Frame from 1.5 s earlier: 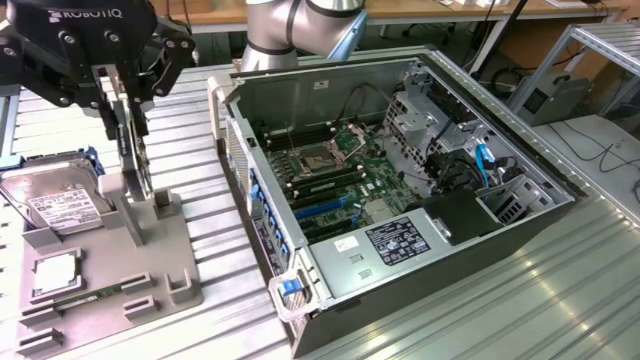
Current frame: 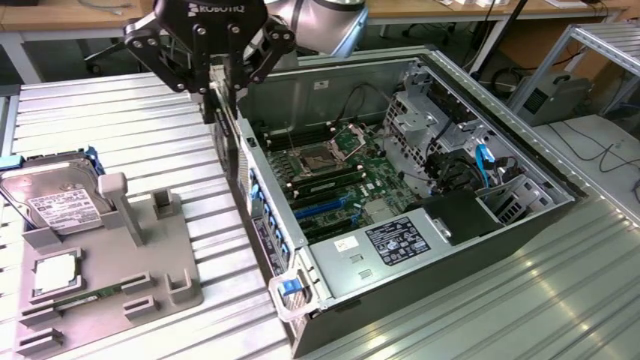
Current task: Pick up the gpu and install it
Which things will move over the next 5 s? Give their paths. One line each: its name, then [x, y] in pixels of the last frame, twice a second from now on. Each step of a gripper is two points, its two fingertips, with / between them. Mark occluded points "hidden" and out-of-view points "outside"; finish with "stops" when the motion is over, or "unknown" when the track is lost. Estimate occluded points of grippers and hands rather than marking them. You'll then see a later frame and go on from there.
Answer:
graphics card: [226, 123] [247, 119] [269, 115] [290, 112] [312, 108] [328, 104] [342, 101] [356, 98] [370, 95] [383, 92] [396, 89]
black Robotiq gripper: [211, 121]/[234, 116] [235, 117]/[257, 112] [259, 113]/[279, 108] [283, 109]/[302, 104] [307, 105]/[324, 100] [324, 102]/[341, 97] [339, 100]/[355, 95] [354, 98]/[369, 93] [368, 96]/[383, 91] [382, 93]/[396, 88] [396, 91]/[409, 86]

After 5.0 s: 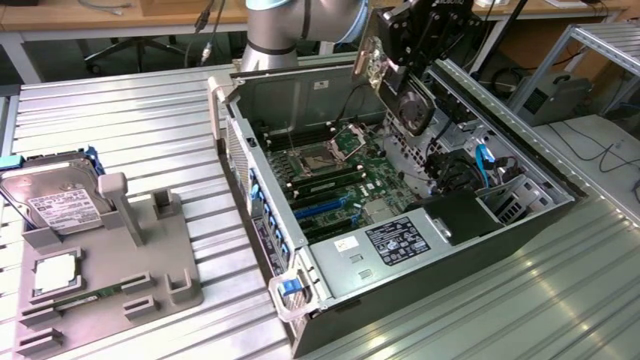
graphics card: [396, 89] [404, 87] [412, 85] [420, 83] [428, 81] stops
black Robotiq gripper: [396, 91]/[409, 86] [405, 90]/[417, 85] [414, 88]/[426, 83] [422, 87]/[434, 82] [431, 85]/[442, 80] [433, 85]/[444, 80] stops

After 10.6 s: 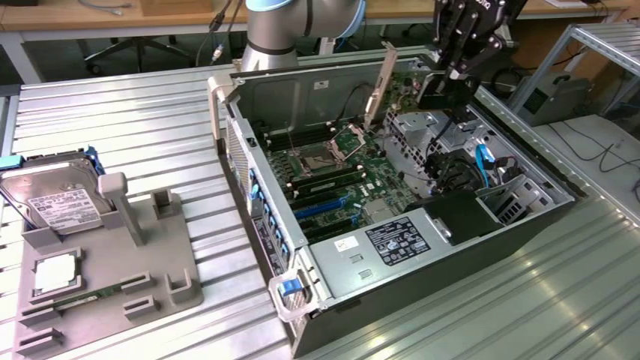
graphics card: [421, 91] [420, 92] [418, 92] [414, 94] [409, 95] [403, 96] [398, 97] [395, 98] [392, 101] [389, 104] [385, 108]
black Robotiq gripper: [447, 91]/[440, 82] [446, 92]/[439, 83] [444, 92]/[437, 83] [440, 94]/[433, 85] [434, 95]/[427, 86] [428, 96]/[421, 87] [423, 97]/[416, 88] [420, 98]/[413, 89] [417, 101]/[410, 92] [413, 104]/[407, 95] [410, 108]/[403, 99]

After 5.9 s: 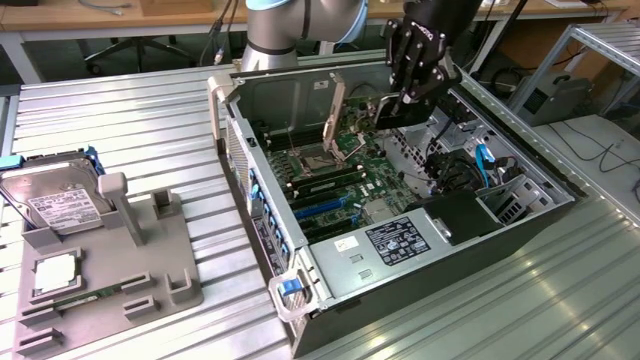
graphics card: [379, 114] [377, 118] [375, 121] [374, 125] [372, 129] [369, 134] [368, 139] [366, 144] [364, 146] [360, 148] [356, 149]
black Robotiq gripper: [403, 114]/[397, 105] [401, 118]/[395, 109] [399, 121]/[393, 112] [397, 125]/[391, 116] [394, 129]/[388, 120] [392, 134]/[386, 125] [389, 139]/[383, 130] [387, 144]/[381, 135] [385, 146]/[379, 137] [381, 148]/[375, 139] [376, 150]/[370, 141]

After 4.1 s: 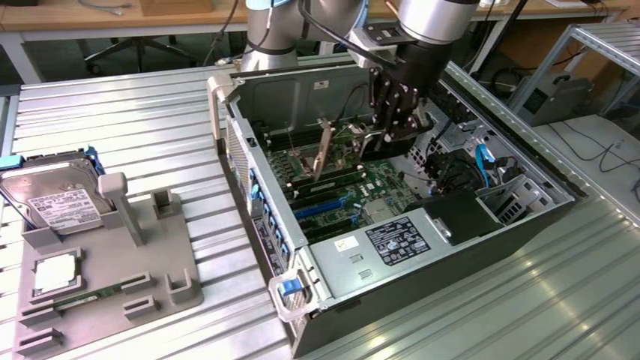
graphics card: [364, 147] [360, 148] [356, 150] [352, 152] [349, 155] [347, 160] [345, 164] [345, 166] [344, 168] [343, 170] [341, 173]
black Robotiq gripper: [385, 147]/[379, 138] [380, 149]/[374, 140] [376, 151]/[370, 142] [373, 153]/[367, 144] [370, 155]/[364, 146] [368, 160]/[361, 151] [365, 164]/[359, 155] [364, 166]/[358, 157] [363, 168]/[357, 159] [362, 170]/[356, 161] [361, 173]/[355, 164]

